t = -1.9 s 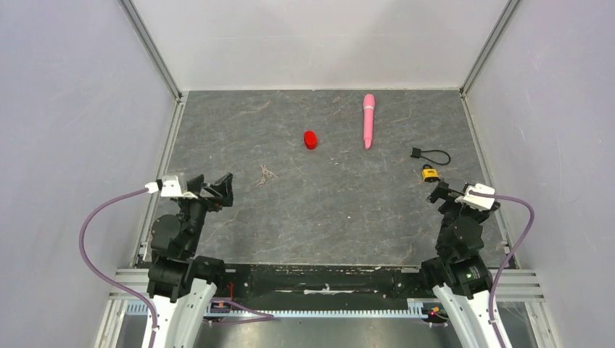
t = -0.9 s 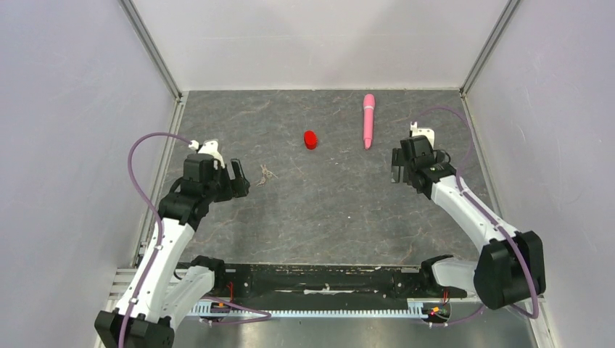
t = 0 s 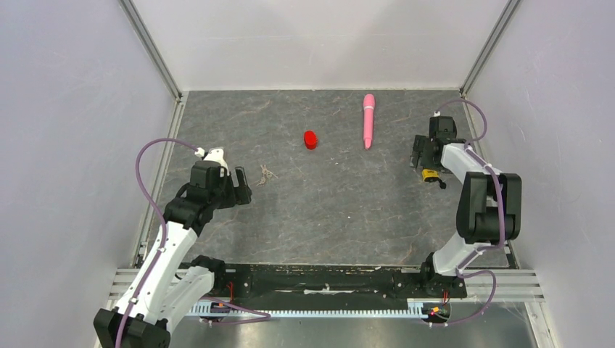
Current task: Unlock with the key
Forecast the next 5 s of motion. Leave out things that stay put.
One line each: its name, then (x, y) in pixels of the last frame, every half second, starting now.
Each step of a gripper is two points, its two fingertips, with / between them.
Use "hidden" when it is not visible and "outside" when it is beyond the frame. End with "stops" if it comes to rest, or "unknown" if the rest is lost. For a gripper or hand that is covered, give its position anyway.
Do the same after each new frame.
yellow padlock: (430, 174) (425, 176) (405, 184) (374, 194) (348, 203) stops
small silver keys: (267, 175) (267, 175) (267, 175) (267, 175) (267, 175) (267, 175) (267, 175) (267, 175) (269, 176) (287, 183) (291, 228)
robot's left gripper: (225, 195)/(249, 192) (225, 195)/(250, 192) (226, 196)/(251, 193) (227, 196)/(252, 193) (228, 196)/(252, 193) (228, 198)/(253, 195) (246, 185)/(268, 178) (264, 168)/(273, 166) (267, 171)/(271, 169) (286, 184)/(286, 184) (279, 228)/(294, 229)
robot's right gripper: (419, 167)/(444, 171) (420, 173)/(434, 175) (396, 182)/(409, 182) (357, 197)/(369, 197) (342, 202)/(355, 203) (337, 185)/(365, 189) (365, 189)/(393, 192) (379, 189)/(407, 194) (382, 187)/(410, 193) (383, 186)/(410, 191) (371, 188)/(398, 188)

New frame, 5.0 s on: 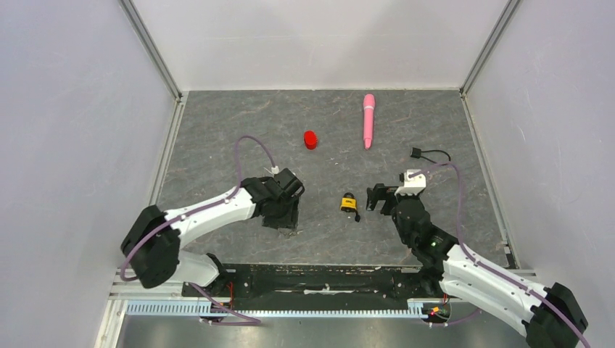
small silver keys: (291, 232) (291, 233) (291, 233) (296, 228) (309, 212) (315, 209) (317, 211) (320, 211) (322, 210) (324, 209) (332, 197)
robot's left gripper: (278, 226)/(294, 228) (290, 227)/(301, 231) (292, 234)/(296, 236) (296, 231)/(296, 231) (303, 216)/(303, 216) (312, 215)/(312, 215) (314, 217)/(314, 217) (318, 217)/(318, 217) (320, 217)/(320, 217) (321, 216)/(321, 216) (302, 202)/(326, 208)
robot's right gripper: (369, 188)/(396, 187) (360, 193)/(387, 189) (359, 193)/(386, 189) (356, 194)/(382, 189) (336, 200)/(355, 193) (328, 204)/(338, 199) (325, 204)/(331, 201) (324, 204)/(327, 202) (324, 203)/(326, 202) (325, 202)/(325, 202) (335, 190)/(335, 190)

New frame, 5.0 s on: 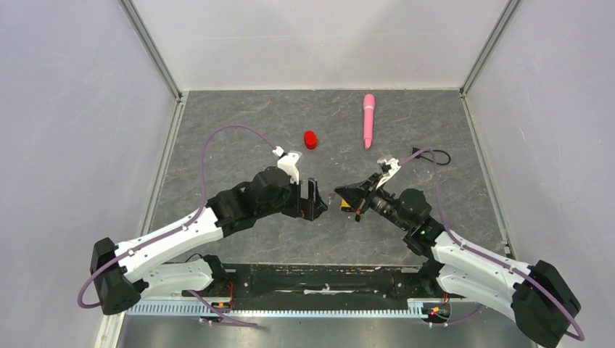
small silver keys: (332, 196) (336, 190) (339, 188) (339, 188) (339, 188) (336, 188) (321, 196) (296, 211) stops
robot's left gripper: (303, 200)/(326, 206) (317, 179)/(333, 186) (335, 182)/(342, 187) (339, 186)/(342, 188) (339, 187)/(341, 188) (339, 189)/(339, 189) (318, 193)/(318, 193) (294, 208)/(294, 208) stops
robot's right gripper: (336, 188)/(336, 188) (341, 181)/(341, 181) (341, 177)/(341, 177) (342, 178)/(342, 178) (343, 177)/(343, 177) (343, 179)/(343, 178) (342, 172)/(361, 165) (347, 205)/(368, 199) (340, 203)/(362, 201) (340, 202)/(363, 204) (327, 206)/(350, 208)

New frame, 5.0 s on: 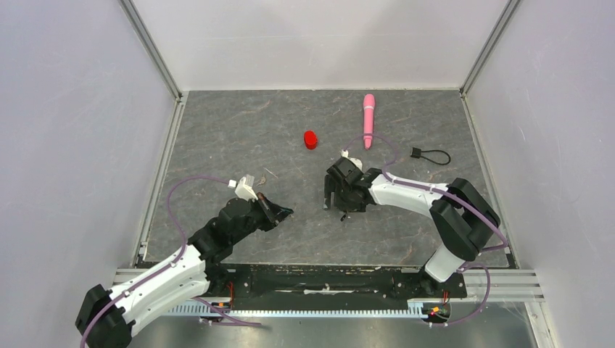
yellow padlock: hidden (344, 202) (345, 202) (343, 201) (342, 201) (341, 200) (335, 203) stops
small silver keys: (292, 213) (292, 214) (295, 217) (296, 217) (298, 216) (298, 216) (299, 215) (302, 211) (304, 210) (303, 211) (297, 213)
robot's left gripper: (291, 210)/(291, 210) (292, 211)/(292, 211) (296, 215)/(296, 215) (297, 214)/(297, 214) (298, 215)/(298, 215) (298, 215)/(298, 215) (298, 214)/(298, 214) (304, 210)/(304, 210) (305, 210)/(305, 210) (303, 211)/(303, 211) (297, 211)/(297, 211)
robot's right gripper: (327, 206)/(350, 208) (347, 192)/(362, 191) (353, 202)/(362, 200) (348, 193)/(356, 191) (349, 196)/(355, 194) (346, 197)/(351, 195) (343, 200)/(343, 199) (334, 194)/(334, 194) (337, 198)/(338, 198) (337, 191)/(350, 187) (329, 198)/(341, 190)

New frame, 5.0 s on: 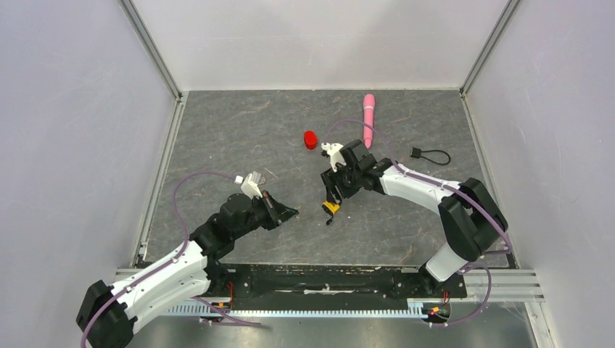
small silver keys: (297, 213) (294, 214) (294, 214) (294, 214) (294, 214) (294, 214) (297, 214) (309, 212) (314, 207) stops
robot's left gripper: (297, 211)/(297, 211) (293, 212)/(293, 212) (293, 212)/(293, 212) (293, 212)/(293, 212) (294, 213)/(294, 213) (294, 213)/(294, 213) (296, 213)/(296, 213) (309, 211)/(309, 211) (314, 206)/(314, 206) stops
robot's right gripper: (329, 199)/(341, 190) (323, 201)/(336, 193) (322, 204)/(335, 196) (322, 205)/(335, 196) (324, 208)/(335, 201) (324, 207)/(334, 201) (323, 206)/(332, 200) (320, 192)/(329, 189) stops

